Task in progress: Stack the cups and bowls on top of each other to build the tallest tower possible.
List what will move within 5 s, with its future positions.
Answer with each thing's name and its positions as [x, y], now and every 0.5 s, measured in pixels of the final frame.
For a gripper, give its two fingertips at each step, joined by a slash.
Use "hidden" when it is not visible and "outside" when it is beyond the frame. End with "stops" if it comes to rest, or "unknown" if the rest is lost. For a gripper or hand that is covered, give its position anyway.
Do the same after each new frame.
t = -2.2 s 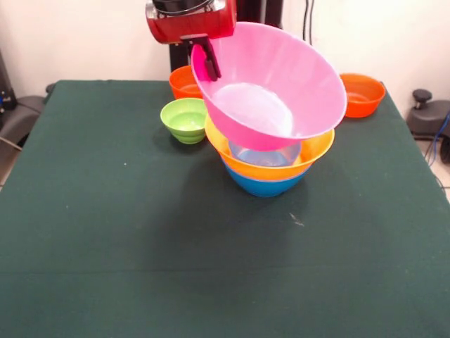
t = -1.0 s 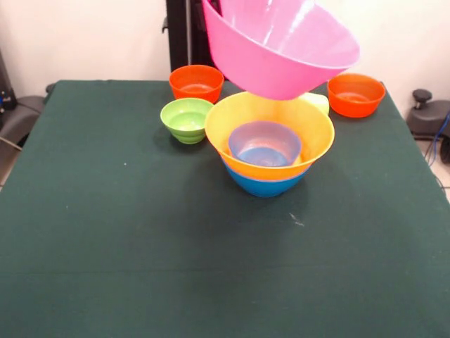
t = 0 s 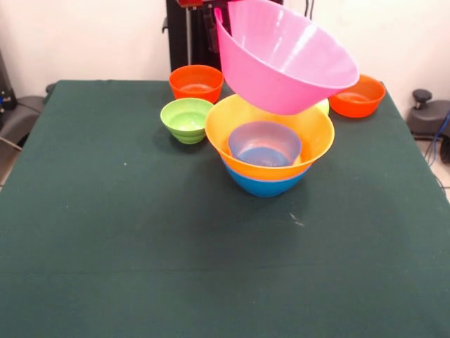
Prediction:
large pink bowl: [283, 56] [284, 66] [288, 72] [289, 74] [277, 95] [262, 119] stops
gripper: [225, 48]/[225, 48] [224, 59]/[224, 59] [229, 68]/[229, 68] [230, 70]/[230, 70] [231, 70]/[231, 70] [245, 68]/[216, 72] [246, 68]/[217, 72] [247, 70]/[218, 74] [248, 76]/[218, 81] [250, 61]/[217, 66] [247, 30]/[209, 36]

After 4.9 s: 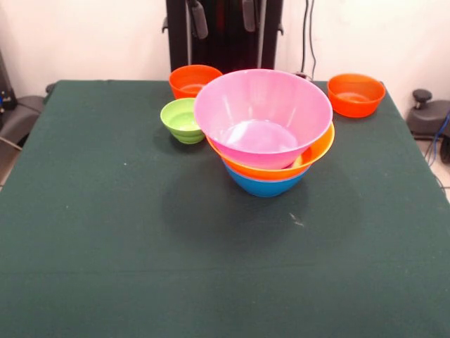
gripper: [248, 30]/[211, 35] [252, 70]/[211, 76] [242, 100]/[200, 107] [180, 117]/[139, 122] [85, 101]/[46, 104] [52, 143]/[14, 146] [97, 187]/[63, 190] [130, 170]/[97, 176] [128, 131]/[92, 137] [149, 126]/[116, 135] [177, 122]/[147, 131]

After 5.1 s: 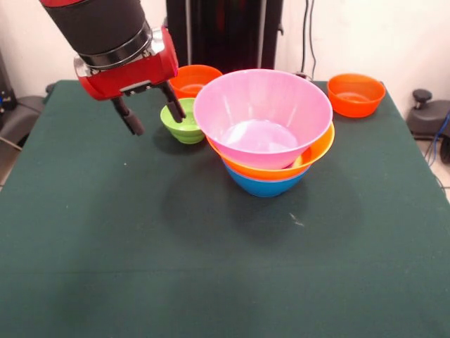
gripper: [178, 121]/[148, 131] [183, 121]/[153, 131] [191, 128]/[162, 138] [196, 134]/[168, 144] [198, 135]/[171, 145] [178, 137]/[151, 146] [168, 139]/[141, 148] [180, 145]/[155, 153] [197, 142]/[174, 151] [204, 137]/[181, 147] [205, 135]/[181, 145]

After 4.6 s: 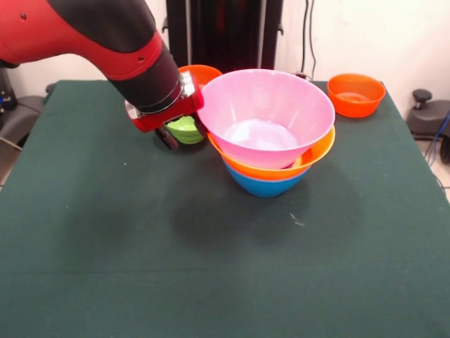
large pink bowl: [265, 118] [266, 118] [266, 118] [266, 118] [267, 118] [270, 118] [271, 117] [270, 118] [274, 118] stops
gripper: [205, 136]/[181, 146] [205, 135]/[181, 145] [205, 134]/[181, 144] [204, 130]/[180, 140] [203, 128]/[178, 138] [208, 128]/[184, 139] [210, 127]/[186, 138] [209, 130]/[185, 141] [215, 136]/[191, 148] [219, 139]/[196, 150] [216, 139]/[193, 150]

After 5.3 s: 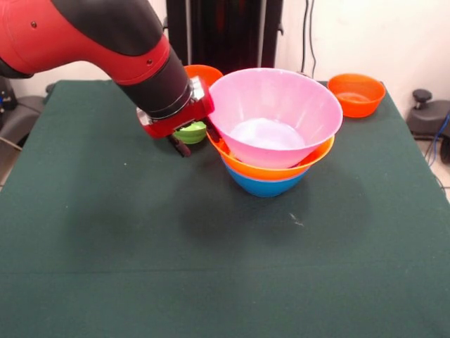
large pink bowl: [274, 117] [254, 120] [243, 122] stops
large yellow-orange bowl: [270, 137] [251, 141] [241, 142] stops
blue bowl: [266, 166] [249, 170] [239, 171] stops
gripper: [217, 142]/[194, 153] [198, 138]/[174, 149] [146, 133]/[120, 145] [128, 128]/[100, 140] [118, 113]/[89, 125] [110, 67]/[81, 79] [100, 37]/[72, 48] [137, 26]/[112, 39] [192, 36]/[170, 51] [205, 33]/[183, 48] [151, 11]/[128, 23]

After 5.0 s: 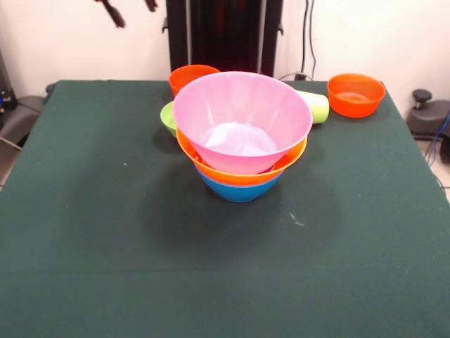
gripper: [155, 12]/[132, 25] [138, 12]/[116, 23] [148, 25]/[128, 35] [155, 41]/[136, 51] [155, 53]/[135, 63] [168, 81]/[148, 92] [188, 90]/[168, 100] [176, 77]/[155, 86] [175, 73]/[155, 83] [190, 74]/[172, 84] [191, 76]/[173, 85]

